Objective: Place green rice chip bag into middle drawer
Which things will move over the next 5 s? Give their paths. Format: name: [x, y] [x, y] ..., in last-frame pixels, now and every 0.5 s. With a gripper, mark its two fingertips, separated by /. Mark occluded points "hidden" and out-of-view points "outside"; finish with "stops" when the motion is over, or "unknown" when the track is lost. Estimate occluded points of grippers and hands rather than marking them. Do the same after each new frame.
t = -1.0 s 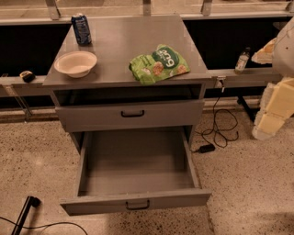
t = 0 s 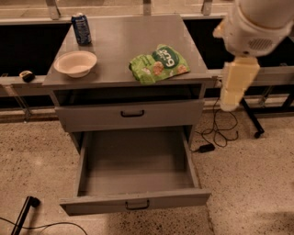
green rice chip bag: [158, 65] [158, 65] [158, 65] [158, 65] [158, 65] [158, 65] [158, 65] [158, 65] [158, 65] [157, 67] [156, 71]
robot gripper: [215, 34]/[227, 108] [183, 27]/[206, 93] [162, 42]/[194, 95] [158, 45]/[191, 96] [155, 47]/[190, 96] [150, 48]/[186, 91] [149, 43]/[185, 84] [146, 45]/[177, 80] [147, 54]/[165, 79] [150, 55]/[161, 79] [151, 59]/[159, 83]

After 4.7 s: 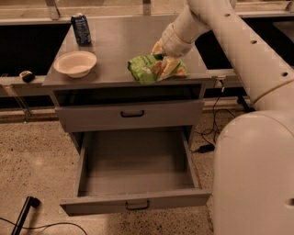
green rice chip bag: [157, 67] [155, 73] [153, 79] [155, 86] [157, 107] [159, 124] [162, 131] [158, 155] [150, 164] [145, 166] [143, 162]
robot gripper: [151, 56]/[159, 79] [151, 60]/[159, 85] [150, 64]/[159, 90] [151, 71]/[160, 96] [152, 96]/[160, 117] [153, 115]/[160, 134] [157, 121]/[163, 140] [154, 144]/[156, 163] [147, 152]/[147, 171] [144, 155]/[142, 173] [141, 151]/[140, 169]

